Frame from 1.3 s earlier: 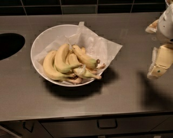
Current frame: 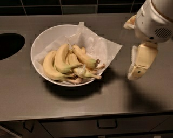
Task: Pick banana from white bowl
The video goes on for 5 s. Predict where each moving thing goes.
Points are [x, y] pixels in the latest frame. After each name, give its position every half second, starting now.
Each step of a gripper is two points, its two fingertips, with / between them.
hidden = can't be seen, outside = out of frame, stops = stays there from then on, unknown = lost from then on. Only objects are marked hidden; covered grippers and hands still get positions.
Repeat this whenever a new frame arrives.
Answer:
robot gripper with beige fingers: [125, 27]/[131, 79] [110, 26]/[115, 77] [95, 26]/[100, 76] [84, 26]/[87, 74] [79, 30]/[82, 73] [74, 33]/[77, 71] [71, 38]/[73, 69] [69, 43]/[70, 66] [68, 47]/[69, 67] [68, 51]/[68, 71] [68, 54]/[68, 75]

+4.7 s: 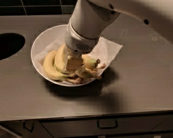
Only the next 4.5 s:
yellow banana with green stem: [64, 60] [64, 60] [64, 60] [64, 60] [64, 60] [64, 60] [65, 57] [66, 54] [68, 51] [71, 49]
robot gripper with beige fingers: [68, 53]/[68, 73] [68, 55]/[68, 76] [68, 57]/[69, 77] [68, 59]/[69, 77] [69, 64]/[69, 74] [69, 65]/[69, 74] [68, 61]/[68, 70] [68, 57]/[67, 65] [67, 54]/[66, 61] [68, 52]/[66, 60]

